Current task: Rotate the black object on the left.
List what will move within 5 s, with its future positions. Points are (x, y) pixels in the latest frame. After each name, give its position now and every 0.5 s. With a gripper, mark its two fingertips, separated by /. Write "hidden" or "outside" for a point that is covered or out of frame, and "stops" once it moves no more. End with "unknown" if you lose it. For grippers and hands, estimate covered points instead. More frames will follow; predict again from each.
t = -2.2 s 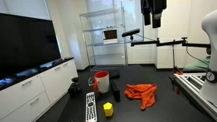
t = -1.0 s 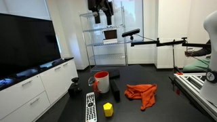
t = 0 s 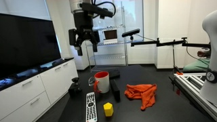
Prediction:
gripper: (95, 52)/(82, 55) (86, 58)/(72, 61) (83, 55)/(69, 58) (81, 58)/(68, 61) (82, 68)/(69, 72) (78, 72)/(64, 76) (77, 74)/(64, 79) (78, 75)/(65, 80) (80, 76)/(68, 82) (80, 76)/(68, 82) (81, 78)/(69, 83)

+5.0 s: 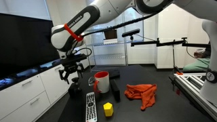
gripper: (81, 78)/(69, 83) (79, 79)/(73, 83) (79, 79)/(73, 83) (79, 79)/(75, 83) (78, 78)/(75, 82) (80, 70)/(72, 76) (81, 69)/(71, 75) (82, 74)/(71, 81) stops

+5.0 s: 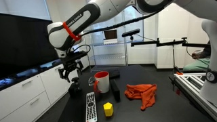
gripper: (81, 75)/(70, 82) (80, 77)/(69, 84) (77, 79)/(70, 84) (77, 79)/(72, 82) (76, 79)/(72, 82) (76, 80)/(73, 83) (75, 79)/(73, 83) (74, 79)/(73, 83) (73, 79)/(73, 82) (74, 76)/(74, 80) (71, 68)/(71, 75)

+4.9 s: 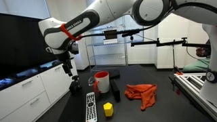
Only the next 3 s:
gripper: (71, 68)/(71, 75) (70, 65)/(65, 74) (71, 58)/(63, 67) (78, 64)/(72, 74) (95, 68)/(92, 78) (101, 68)/(98, 78) (101, 68)/(98, 78)

